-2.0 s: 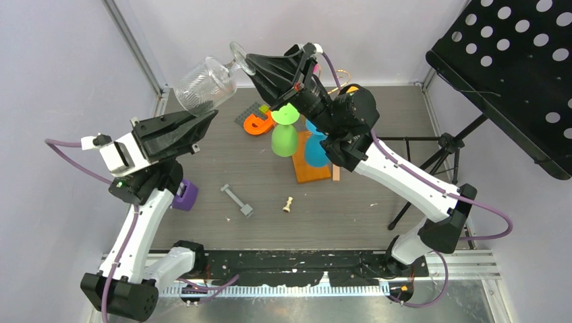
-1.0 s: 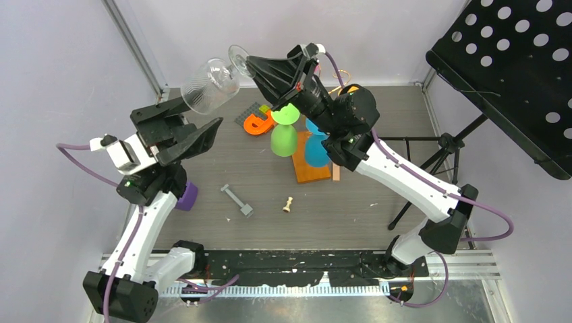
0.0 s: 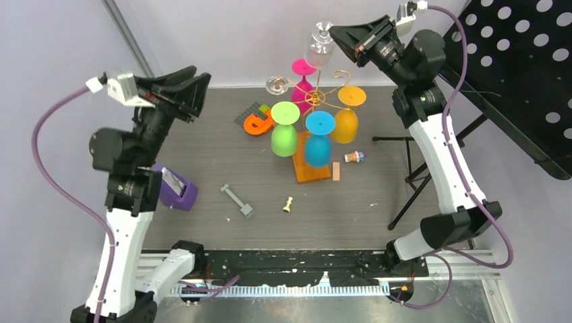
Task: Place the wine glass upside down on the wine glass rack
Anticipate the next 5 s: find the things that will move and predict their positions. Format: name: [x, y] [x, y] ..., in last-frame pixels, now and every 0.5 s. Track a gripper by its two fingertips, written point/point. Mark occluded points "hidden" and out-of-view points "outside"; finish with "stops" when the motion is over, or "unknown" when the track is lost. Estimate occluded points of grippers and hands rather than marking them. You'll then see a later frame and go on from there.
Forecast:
clear ribbed wine glass: [320, 46] [345, 38] [351, 56] [345, 63] [339, 70] [332, 74] stops
robot's left gripper: [198, 67]/[209, 71] [212, 106]/[234, 102] [200, 105]/[225, 103] [232, 68]/[255, 72] [267, 61]/[288, 68] [291, 75]/[307, 82] [298, 81]/[312, 87] [299, 94]/[314, 102] [300, 86]/[318, 97] [299, 81]/[318, 95] [300, 80]/[318, 93]
robot's right gripper: [331, 30]/[331, 31] [346, 25]/[346, 25] [346, 44]/[347, 45] [338, 49]/[339, 50] [333, 59]/[334, 59] [329, 64]/[330, 65] stops

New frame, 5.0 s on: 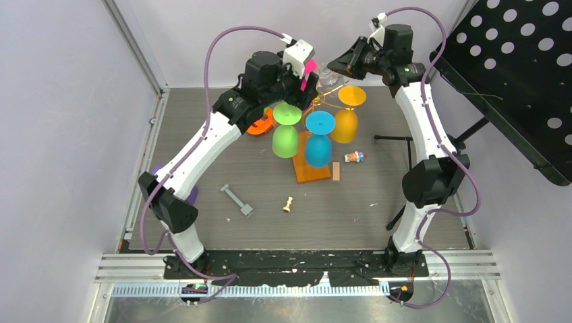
green plastic wine glass: [286, 131] [287, 131] [286, 132] [285, 134] [284, 136] [281, 137] [279, 139] stops
orange plastic wine glass: [347, 116] [347, 116] [347, 116] [348, 115] [346, 113] [343, 111] [340, 109] [339, 107] stops
pink plastic wine glass: [304, 87] hidden hidden [301, 86] [298, 86] [294, 86] [290, 86] [288, 85] stops
robot's left gripper: [300, 80]/[318, 93] [304, 81]/[320, 95] [315, 89]/[320, 94] [319, 93]/[320, 94] [316, 93]/[317, 93] stops

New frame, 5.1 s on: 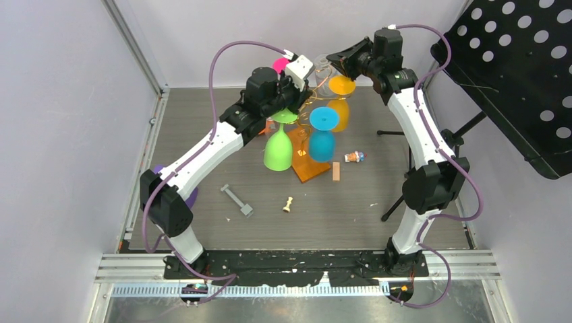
green plastic wine glass: [280, 142] [280, 142] [280, 142] [280, 142] [280, 142] [280, 142] [279, 141] [279, 140] [277, 137] [284, 132] [284, 130]
robot's left gripper: [312, 92]/[313, 93] [310, 91]/[311, 92] [310, 91]/[311, 92] [310, 91]/[311, 92] [310, 91]/[311, 92] [310, 91]/[311, 92] [310, 92]/[311, 92] [309, 90]/[312, 93] [304, 86]/[316, 96] [295, 80]/[312, 91] [290, 74]/[310, 85]
robot's right gripper: [330, 58]/[330, 59] [321, 58]/[322, 59] [319, 60]/[319, 61] [317, 61]/[319, 64] [315, 59]/[319, 64] [318, 59]/[322, 64] [319, 60]/[323, 64] [324, 56]/[328, 60] [329, 47]/[334, 51] stops

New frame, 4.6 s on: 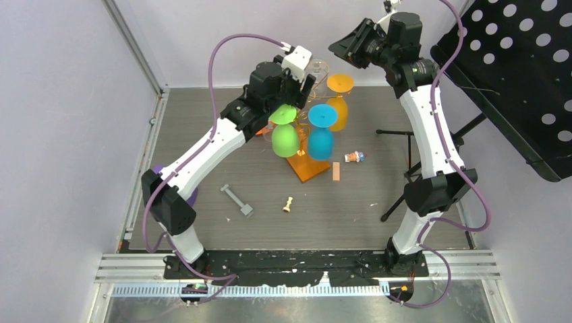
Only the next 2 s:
robot's left gripper: [292, 77]/[310, 89] [290, 71]/[311, 83] [253, 63]/[285, 77] [218, 140]/[248, 146] [204, 168]/[234, 168]
robot's right gripper: [329, 48]/[334, 52] [329, 46]/[335, 51] [342, 42]/[356, 48] [370, 112]/[396, 111] [369, 153]/[395, 152]

